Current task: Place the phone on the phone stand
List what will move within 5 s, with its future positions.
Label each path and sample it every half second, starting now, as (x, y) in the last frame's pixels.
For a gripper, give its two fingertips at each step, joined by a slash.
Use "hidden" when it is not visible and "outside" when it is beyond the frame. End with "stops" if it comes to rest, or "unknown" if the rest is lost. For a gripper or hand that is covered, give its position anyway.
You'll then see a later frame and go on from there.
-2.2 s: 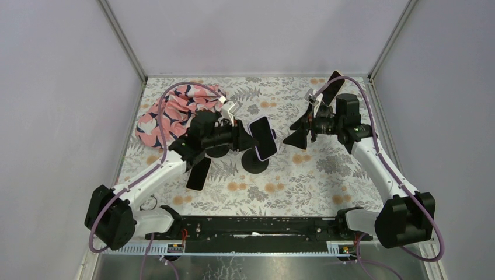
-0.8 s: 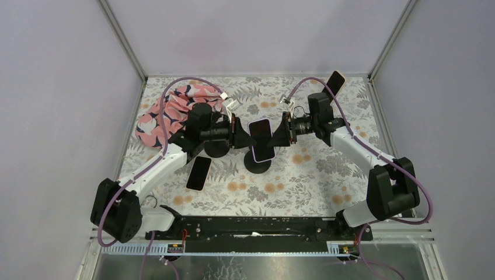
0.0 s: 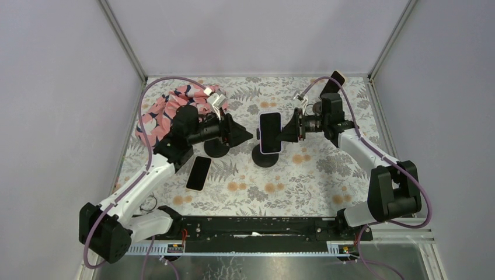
phone in pale lilac case: (270, 132) (288, 109) (293, 99) (295, 94) stops
black round-base phone stand: (266, 149) (284, 128) (288, 118) (290, 113) stops
black round-base phone stand: (216, 140) (216, 140) (216, 140) (216, 140) (216, 140) (216, 140) (216, 140) (215, 138) (217, 138) (244, 149) (270, 158)
robot's left gripper: (247, 128)/(253, 134) (241, 128)/(248, 134) (239, 130)/(247, 137) (238, 131)/(246, 137) (234, 128)/(245, 138) (222, 119)/(238, 127) (197, 125)/(215, 118) (199, 130)/(206, 125) (202, 123)/(202, 123) (218, 129)/(218, 129) (258, 143)/(258, 143)
robot's right gripper: (276, 138)/(277, 135) (292, 115)/(294, 113) (299, 99)/(300, 98) (298, 97)/(303, 93) (304, 96)/(312, 91) (312, 111)/(323, 100) (306, 142)/(315, 131) stops

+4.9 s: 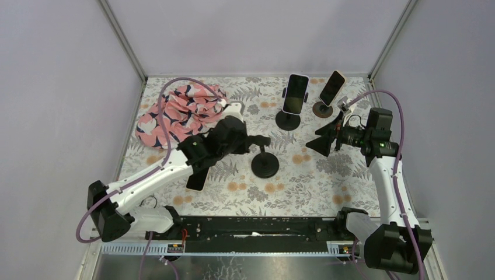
black round-base phone stand: (264, 158) (281, 160) (286, 161) (288, 162) (289, 161) (291, 159) (290, 158) (287, 157) stops
robot's left gripper: (250, 141)/(250, 141) (273, 145)/(273, 145) (276, 148)/(276, 148) (280, 149)/(280, 149) (283, 149)/(283, 149) (282, 148)/(282, 148) (282, 147)/(282, 147) (279, 146)/(279, 146) (277, 141)/(277, 141) stops
robot's right gripper: (306, 144)/(315, 132) (303, 146)/(313, 132) (300, 149)/(311, 135) (298, 149)/(310, 138) (295, 149)/(303, 142) (299, 146)/(303, 144) (301, 145)/(304, 143) (298, 145)/(300, 143) (297, 140)/(300, 138) (292, 145)/(296, 141) (293, 149)/(307, 136)

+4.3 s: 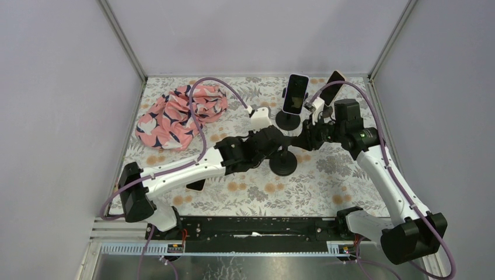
robot's left gripper: (275, 143)/(275, 143) (278, 142)/(278, 142) (278, 142)/(278, 142) (279, 142)/(279, 142) (280, 141)/(280, 141) (280, 140)/(280, 140) (274, 142)/(274, 142) (273, 142)/(277, 142) (268, 137)/(281, 138) (268, 139)/(281, 141) (273, 138)/(279, 139)
robot's right gripper: (294, 143)/(296, 140) (290, 153)/(301, 141) (296, 145)/(307, 135) (300, 141)/(303, 139) (303, 138)/(304, 137) (304, 137)/(305, 136) (294, 149)/(304, 138) (291, 149)/(301, 139) (289, 148)/(298, 138) (288, 147)/(295, 139) (288, 145)/(294, 138)

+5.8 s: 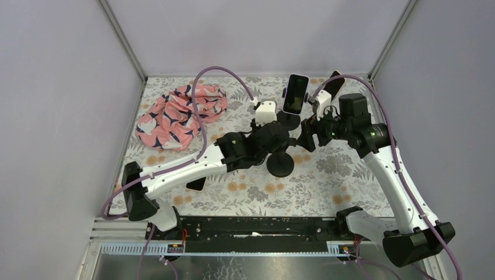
robot's right gripper: (297, 142)/(310, 131) (294, 141)/(303, 134) stops

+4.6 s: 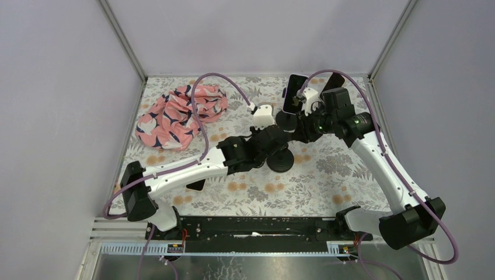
black round-base phone stand: (281, 153) (279, 153) (280, 154) (278, 156) (257, 153) (269, 156) (282, 157) (280, 155) (278, 153) (278, 155) (278, 159)
robot's left gripper: (273, 138)/(274, 138) (274, 138)/(275, 138) (276, 138)/(277, 138) (277, 137)/(278, 137) (238, 135)/(239, 135) (255, 137)/(256, 137) (270, 139)/(270, 139) (275, 139)/(275, 139) (282, 135)/(282, 135) (259, 140)/(276, 142) (274, 140)/(289, 142)
robot's right gripper: (295, 136)/(298, 134) (297, 136)/(300, 134) (301, 136)/(304, 134) (304, 136)/(307, 133) (336, 139)/(336, 139) (298, 147)/(304, 140) (284, 141)/(294, 131) (293, 134)/(296, 132) stops

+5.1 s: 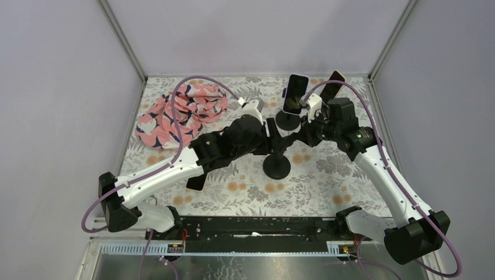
robot's left gripper: (271, 143)/(286, 143) (277, 154)/(292, 149) (280, 150)/(288, 147) (278, 147)/(283, 145) (276, 147)/(279, 145) (275, 146)/(278, 145) (273, 143)/(276, 141) (267, 142)/(271, 141) (266, 142)/(270, 142) (267, 147)/(270, 146) (266, 150)/(266, 150)
robot's right gripper: (296, 136)/(297, 135) (297, 139)/(298, 138) (297, 138)/(298, 138) (297, 138)/(297, 137) (294, 138)/(295, 137) (295, 134)/(296, 133) (294, 131)/(295, 131) (290, 131)/(291, 131) (289, 133)/(290, 132) (288, 139)/(289, 138) (288, 155)/(297, 142)

